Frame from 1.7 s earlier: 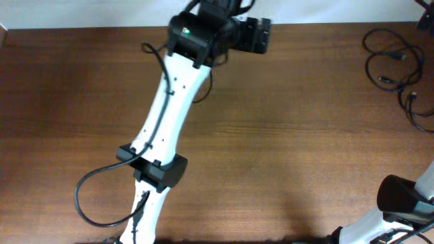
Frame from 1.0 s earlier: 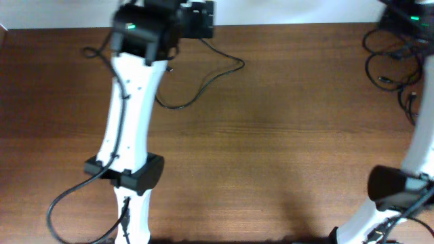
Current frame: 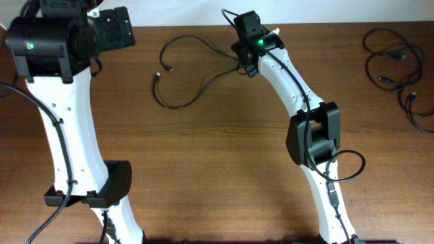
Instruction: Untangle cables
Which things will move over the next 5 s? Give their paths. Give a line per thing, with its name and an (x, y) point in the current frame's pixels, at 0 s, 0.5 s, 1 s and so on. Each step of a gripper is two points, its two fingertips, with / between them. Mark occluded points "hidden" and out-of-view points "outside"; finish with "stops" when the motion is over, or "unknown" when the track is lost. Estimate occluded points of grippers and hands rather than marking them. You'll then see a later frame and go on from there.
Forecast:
black cable: (195, 72) (197, 76) (315, 73) (358, 87) (375, 107) (392, 126) stops
robot's left gripper: (76, 37)/(122, 28) (76, 38)/(122, 29) (83, 38)/(129, 29) (84, 37)/(130, 28) (84, 38)/(130, 30) (87, 38)/(132, 29) (91, 39)/(134, 30) (109, 33)/(154, 29) (160, 26)/(198, 27) (159, 22)/(197, 23) (160, 15)/(199, 15)
robot's right gripper: (240, 49)/(251, 65) (237, 72)/(237, 72) outside outside outside outside outside (274, 29)/(308, 20) (313, 17)/(352, 14) (317, 17)/(357, 14) (317, 17)/(357, 14)

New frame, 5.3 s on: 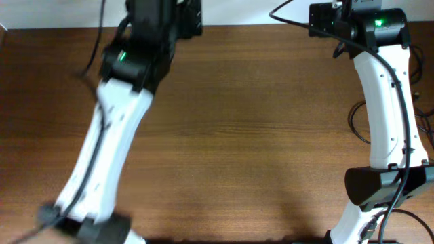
robot's left gripper: (145, 7)/(188, 6) (101, 115)/(141, 111) (126, 140)/(163, 145) (117, 150)/(153, 149) stops
robot's right gripper: (317, 17)/(357, 14) (317, 17)/(357, 14) (317, 17)/(357, 14) (317, 18)/(357, 14) (317, 18)/(357, 14) outside (360, 74)/(409, 77) (339, 135)/(370, 142) (322, 145)/(356, 148) stops

